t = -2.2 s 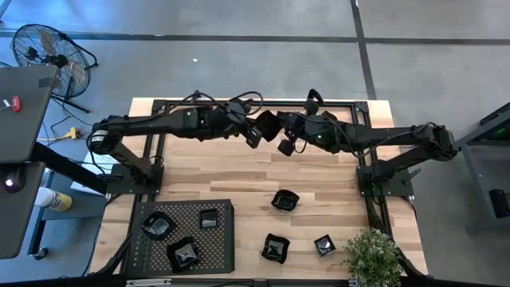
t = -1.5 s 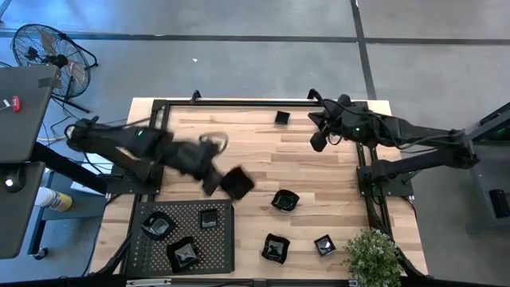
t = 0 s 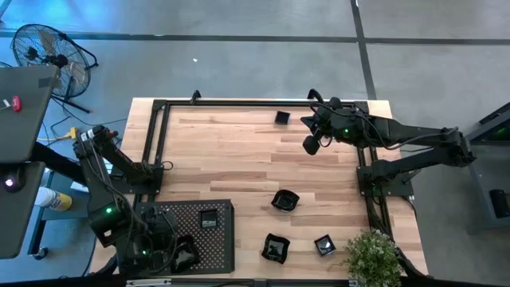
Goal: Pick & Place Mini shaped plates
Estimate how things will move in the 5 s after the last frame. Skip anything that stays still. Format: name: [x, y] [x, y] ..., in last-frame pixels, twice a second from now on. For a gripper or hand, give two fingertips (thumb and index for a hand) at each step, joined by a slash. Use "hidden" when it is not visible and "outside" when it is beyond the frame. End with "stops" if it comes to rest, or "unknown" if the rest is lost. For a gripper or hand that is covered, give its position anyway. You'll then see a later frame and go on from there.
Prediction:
black rounded dish: [285, 200] [285, 200] [285, 200] [285, 200] [285, 200] [285, 200] [285, 200] [285, 200] [283, 197] [274, 183] [265, 169]
robot's left gripper: [175, 245]/[175, 245] [174, 245]/[174, 247] [172, 245]/[173, 250] [194, 228]/[194, 229] [239, 190]/[239, 190] [250, 163]/[250, 163] [249, 157]/[249, 157] [249, 156]/[249, 156] [244, 158]/[244, 159] [252, 159]/[254, 163] [256, 147]/[258, 151]
robot's right gripper: [301, 120]/[301, 120] [300, 119]/[300, 119] [300, 119]/[300, 119] [299, 122]/[299, 122] [290, 154]/[290, 154] [308, 178]/[308, 176] [296, 194]/[297, 189] [292, 197]/[293, 196] [290, 194]/[290, 194] [278, 167]/[278, 167] [270, 152]/[270, 152]

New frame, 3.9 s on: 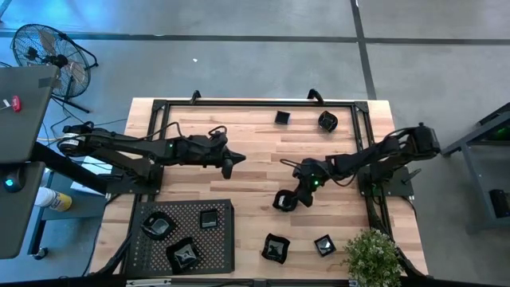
black rounded dish: [285, 200] [276, 186] [267, 172] [260, 160] [260, 161] [246, 164] [223, 174] [177, 204] [161, 216] [159, 221] [159, 225]
robot's left gripper: [246, 157]/[246, 157] [248, 161]/[250, 164] [256, 148]/[259, 153] [255, 152]/[255, 152] [253, 154]/[254, 155] [252, 152]/[252, 152] [223, 160]/[223, 160] [168, 193]/[168, 193] [164, 209]/[164, 209] [156, 215]/[156, 215] [156, 214]/[156, 218]
robot's right gripper: [292, 196]/[292, 195] [281, 174]/[281, 174] [270, 153]/[270, 153] [268, 152]/[268, 152] [267, 153]/[267, 153] [266, 153]/[267, 151] [279, 144]/[280, 140] stops

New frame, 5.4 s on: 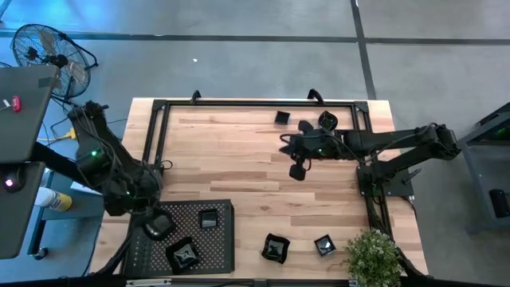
small black square dish: [324, 246] [324, 246] [324, 246] [324, 245] [322, 244] [304, 220] [278, 177] [259, 155] [256, 153] [248, 152] [233, 166]
robot's left gripper: [161, 207]/[162, 213] [184, 192]/[184, 193] [228, 183]/[228, 183] [239, 172]/[239, 172] [238, 173]/[238, 173] [238, 165]/[238, 165] [239, 157]/[241, 160] [252, 147]/[255, 151] [253, 148]/[253, 149] [244, 141]/[244, 141] [231, 158]/[231, 158]
robot's right gripper: [280, 151]/[280, 151] [286, 175]/[286, 175] [317, 218]/[317, 217] [325, 239]/[322, 233] [322, 241]/[322, 240] [308, 225]/[308, 225] [279, 162]/[280, 162] [264, 149]/[265, 149] [262, 149]/[262, 149] [268, 145]/[270, 139] [281, 148]/[282, 146]

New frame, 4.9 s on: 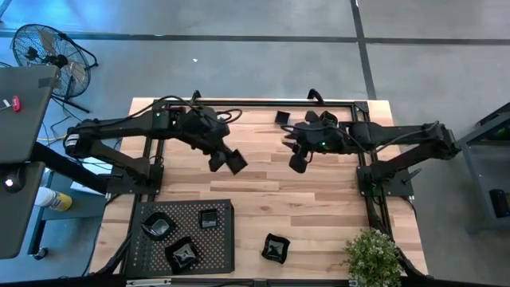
small black square dish: [236, 162] [221, 183] [212, 199] [211, 206] [209, 214] stops
robot's left gripper: [235, 153]/[235, 153] [219, 177]/[219, 177] [211, 196]/[211, 196] [212, 206]/[212, 206] [210, 210]/[210, 210] [210, 210]/[210, 212] [207, 204]/[207, 210] [226, 192]/[226, 192] [234, 145]/[235, 145] stops
robot's right gripper: [283, 143]/[284, 138] [277, 160]/[277, 159] [277, 160]/[277, 160] [277, 159]/[277, 158] [277, 159]/[277, 159] [277, 159]/[277, 158] [277, 158]/[277, 158] [292, 135]/[292, 135] [305, 112]/[306, 112] [287, 118]/[291, 119] [286, 121]/[286, 121]

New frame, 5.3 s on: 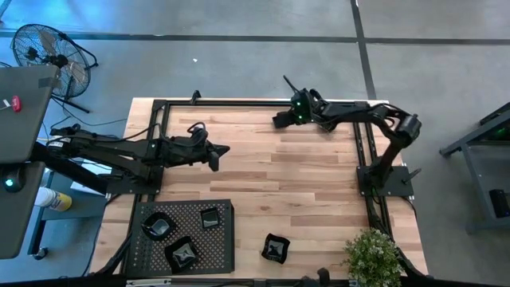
small black square dish: [282, 119] [274, 122] [266, 126] [259, 128] [259, 128] [262, 129] [271, 133] stops
hand on the right: outside outside outside outside outside [293, 277]/[291, 267] [297, 281]/[297, 273] [300, 283]/[301, 276] [300, 282]/[301, 276] [300, 282]/[301, 277] [301, 284]/[302, 280]
robot's right gripper: [284, 118]/[284, 118] [287, 121]/[291, 120] [283, 122]/[283, 122] [264, 127]/[267, 122] [259, 133]/[260, 119] [264, 137]/[264, 125] [272, 140]/[272, 127] [273, 141]/[274, 126] [274, 144]/[273, 128] [275, 143]/[275, 131] [275, 142]/[275, 133]

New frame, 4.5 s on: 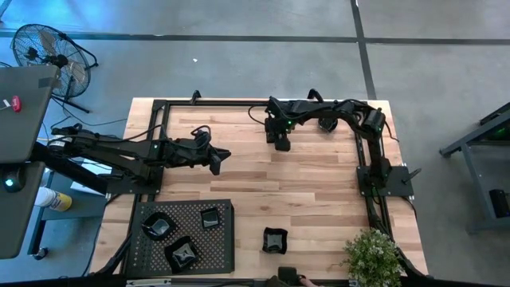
small black square dish: [273, 136] [273, 134] [272, 132] [265, 130] [255, 138] [255, 134] [254, 130] [243, 141] [226, 160] hidden hidden
robot's left gripper: [229, 152]/[231, 153] [229, 151]/[231, 153] [229, 151]/[231, 153] [231, 139]/[233, 139] [243, 138]/[245, 137] [248, 138]/[249, 138] [249, 137]/[249, 137] [249, 131]/[249, 131] [219, 181]/[219, 181] [210, 214]/[210, 214] [215, 222]/[215, 222]
robot's right gripper: [275, 143]/[275, 131] [275, 142]/[275, 133] [274, 138]/[274, 129] [269, 135]/[269, 123] [260, 143]/[259, 131] [258, 145]/[257, 132] [260, 142]/[260, 127] [277, 145]/[278, 134] [284, 147]/[284, 145] stops

